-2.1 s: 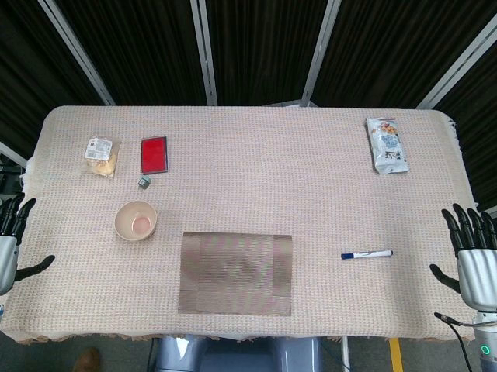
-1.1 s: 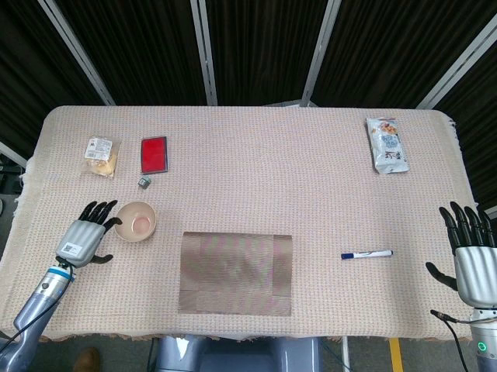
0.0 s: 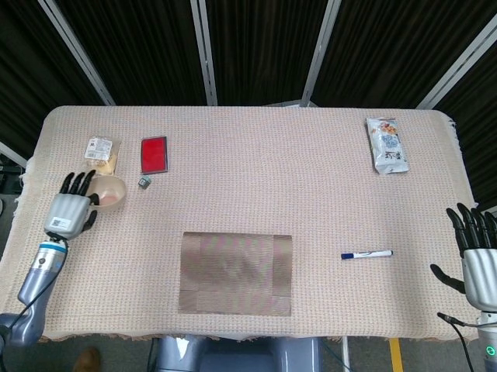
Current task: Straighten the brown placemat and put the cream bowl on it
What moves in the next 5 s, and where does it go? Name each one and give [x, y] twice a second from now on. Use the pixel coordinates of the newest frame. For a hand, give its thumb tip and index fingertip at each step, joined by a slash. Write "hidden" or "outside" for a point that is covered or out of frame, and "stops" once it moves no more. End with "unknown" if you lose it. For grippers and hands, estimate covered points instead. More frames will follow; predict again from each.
cream bowl: [106, 193] [80, 198] [80, 206] stops
left robot hand: [96, 212]/[97, 204] [75, 221]/[77, 190] [114, 257]/[122, 219] [173, 301]/[190, 277] [173, 308]/[190, 286] [177, 308]/[192, 290] [180, 305]/[192, 292] [183, 303]/[195, 291] [189, 305]/[201, 292] [191, 308]/[203, 297] [193, 315]/[205, 303]

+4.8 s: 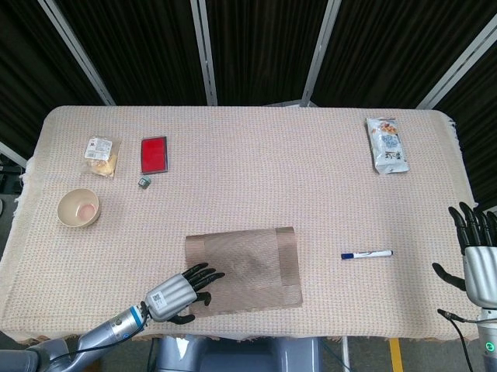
brown placemat: [243, 271] [243, 271] [243, 271] [244, 271] [245, 270] [244, 270] [242, 269] [240, 245] [238, 236] stops
left robot hand: [194, 317]/[207, 305] [190, 313]/[203, 300] [191, 317]/[204, 303] [196, 310]/[208, 300] [199, 305]/[206, 301] [206, 291]/[210, 289] [218, 231]/[222, 229] [189, 167]/[192, 164] [169, 170]/[156, 117] [96, 215]/[77, 157] [55, 242]/[33, 182]
right robot hand: [433, 264]/[450, 208] [433, 264]/[449, 208] [433, 264]/[450, 208] [433, 264]/[449, 208] [433, 264]/[448, 208] [433, 264]/[449, 208] [436, 262]/[454, 206] [450, 260]/[471, 204] [443, 260]/[463, 204] [387, 278]/[376, 227] [336, 293]/[303, 250]

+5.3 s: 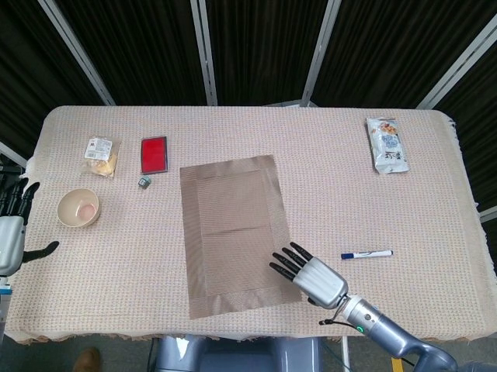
brown placemat: [238, 236] [238, 236] [238, 236] [238, 236] [238, 236] [236, 241] [248, 239] [260, 214] [264, 200] stops
left robot hand: [58, 243]/[39, 183] [59, 249]/[41, 189] [54, 252]/[34, 191] [52, 251]/[33, 191] [52, 251]/[33, 191] [50, 251]/[30, 191] [47, 250]/[26, 190] [42, 249]/[21, 190] [47, 247]/[28, 188] [93, 242]/[90, 189] [138, 230]/[146, 190]
right robot hand: [308, 300]/[270, 264] [304, 298]/[269, 268] [295, 298]/[262, 272] [289, 295]/[257, 268] [276, 288]/[256, 270] [269, 284]/[262, 277] [294, 278]/[288, 270] [302, 225]/[294, 217] [323, 197]/[299, 172] [358, 225]/[345, 179] [374, 256]/[376, 202]

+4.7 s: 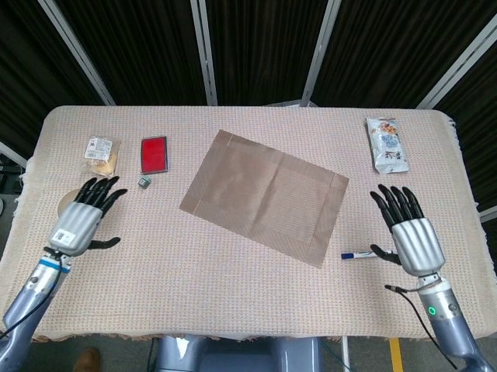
brown placemat: [265, 198] [265, 198] [265, 198] [265, 198] [267, 198] [267, 198] [268, 200] [259, 213] [238, 230] [225, 239] [219, 243]
left robot hand: [120, 239]/[127, 190] [151, 224]/[158, 190] [178, 215]/[184, 188] [185, 212]/[191, 190] [187, 207]/[194, 193] [190, 205]/[194, 200] [192, 211]/[195, 208] [189, 242]/[191, 239] [171, 274]/[174, 271] [156, 276]/[158, 273] [137, 279]/[153, 249]
right robot hand: [371, 246]/[371, 193] [375, 262]/[378, 208] [377, 265]/[383, 212] [381, 263]/[388, 209] [381, 262]/[389, 209] [381, 261]/[390, 207] [381, 262]/[391, 208] [375, 267]/[386, 212] [372, 270]/[382, 216] stops

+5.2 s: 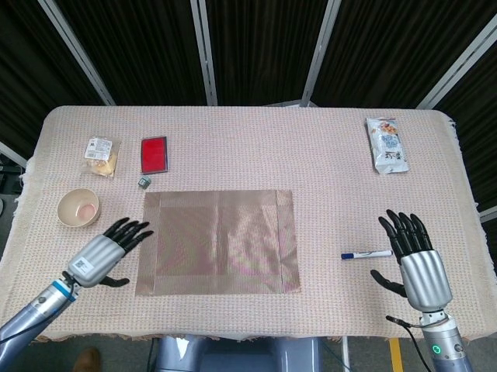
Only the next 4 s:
cream bowl: [78, 208] [78, 208] [78, 208] [78, 208] [77, 203] [128, 207] [204, 227] [223, 235] [223, 237]
left robot hand: [129, 281]/[153, 232] [68, 239]/[70, 205] [68, 236]/[67, 211] [78, 235]/[78, 218] [78, 226]/[76, 222] [126, 230]/[124, 226] [195, 249]/[195, 244] [194, 247]/[194, 228] [145, 226]/[144, 176]
right robot hand: [371, 271]/[379, 218] [368, 273]/[375, 219] [370, 271]/[378, 217] [374, 269]/[382, 215] [374, 268]/[382, 215] [377, 268]/[386, 214] [384, 266]/[396, 211] [389, 265]/[404, 210] [388, 266]/[403, 211]

